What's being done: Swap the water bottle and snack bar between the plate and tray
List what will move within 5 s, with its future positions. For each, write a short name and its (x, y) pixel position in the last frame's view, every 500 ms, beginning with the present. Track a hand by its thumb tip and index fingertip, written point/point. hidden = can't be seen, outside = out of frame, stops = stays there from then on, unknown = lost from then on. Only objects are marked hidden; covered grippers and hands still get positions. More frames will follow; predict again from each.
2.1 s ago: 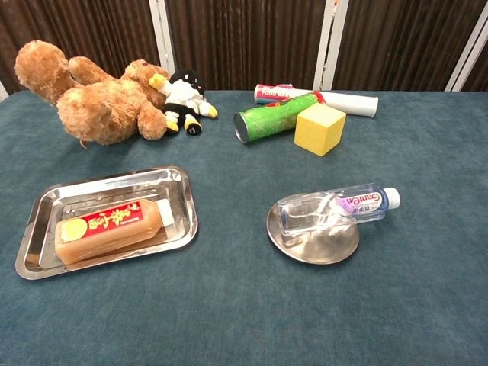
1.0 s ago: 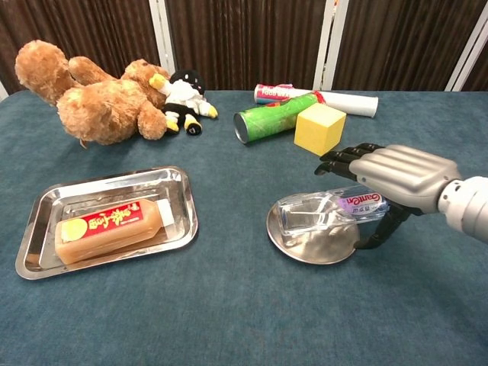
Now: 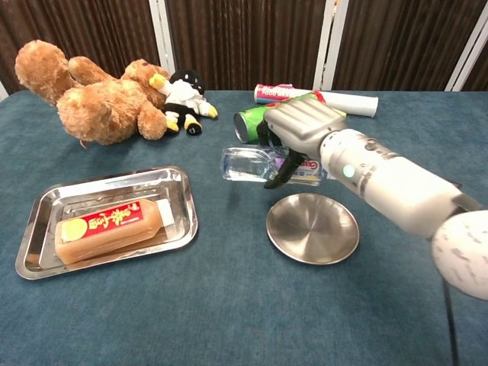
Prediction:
clear water bottle: (278, 166) (249, 168) stops
orange juice bottle with red label: (112, 230) (112, 230) (112, 230) (112, 230) (112, 230) (115, 229) (164, 240) (244, 259) (250, 282) stops
left robot hand: outside outside outside (34, 236)/(76, 165) (92, 245)/(130, 181) (109, 245)/(140, 192) (161, 258)/(191, 205) (238, 284)/(271, 221) (239, 296)/(281, 218) (235, 222)/(272, 141) (233, 187)/(260, 128)
right robot hand: (265, 186)/(263, 148) (234, 184)/(225, 136) (317, 203)/(300, 116) (464, 228)/(440, 117) (486, 231)/(459, 124) (486, 228)/(461, 121) (486, 226)/(464, 119) (486, 225)/(467, 117) (486, 222)/(474, 114) (486, 230)/(468, 124) (486, 229)/(471, 122)

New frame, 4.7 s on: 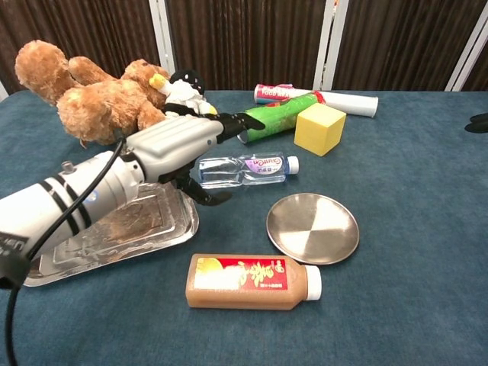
clear water bottle: (247, 170) (247, 170) (243, 169) (217, 151) (154, 173) (123, 208) (125, 216) stops
orange juice bottle with red label: (250, 282) (250, 282) (250, 282) (250, 282) (250, 282) (250, 282) (250, 282) (250, 282) (250, 283) (245, 288) (239, 290)
left robot hand: (231, 194)/(265, 127) (234, 182)/(257, 130) (232, 184)/(242, 147) (203, 171)/(212, 133) (139, 195)/(153, 155) (96, 221)/(125, 169) (22, 213)/(54, 144) outside outside outside outside
right robot hand: (486, 234)/(465, 128) (486, 226)/(474, 118) (486, 230)/(473, 123) (486, 240)/(466, 133) (486, 252)/(458, 143) (486, 260)/(453, 149) (442, 289)/(388, 171) (329, 315)/(287, 211) (248, 324)/(224, 248) (228, 326)/(213, 260) (214, 317)/(207, 259)

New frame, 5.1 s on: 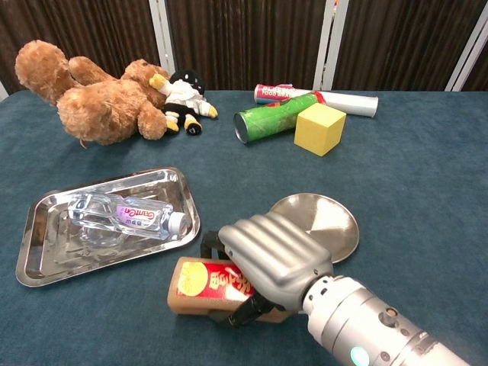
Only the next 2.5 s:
orange juice bottle with red label: (238, 290) (290, 191) (318, 210) stops
right robot hand: (212, 315)/(206, 259) (262, 208)/(258, 161) (294, 224)/(291, 185) (307, 227)/(289, 159) outside outside

